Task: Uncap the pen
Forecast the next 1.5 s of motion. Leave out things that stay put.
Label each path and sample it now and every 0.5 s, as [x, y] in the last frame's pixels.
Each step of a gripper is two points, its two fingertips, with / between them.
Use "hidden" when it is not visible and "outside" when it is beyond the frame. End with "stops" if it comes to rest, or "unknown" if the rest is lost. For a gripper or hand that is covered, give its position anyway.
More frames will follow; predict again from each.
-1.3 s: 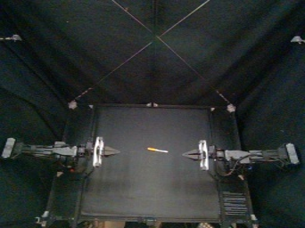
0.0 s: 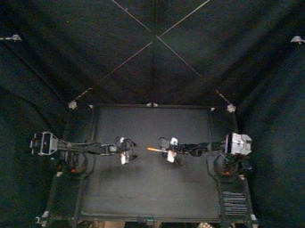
white pen with orange cap: [158, 150] [154, 150] [151, 151] [151, 151]
left gripper: [136, 145]/[138, 156] [140, 145]/[140, 156] [143, 147]/[143, 155] [143, 149]/[143, 152]

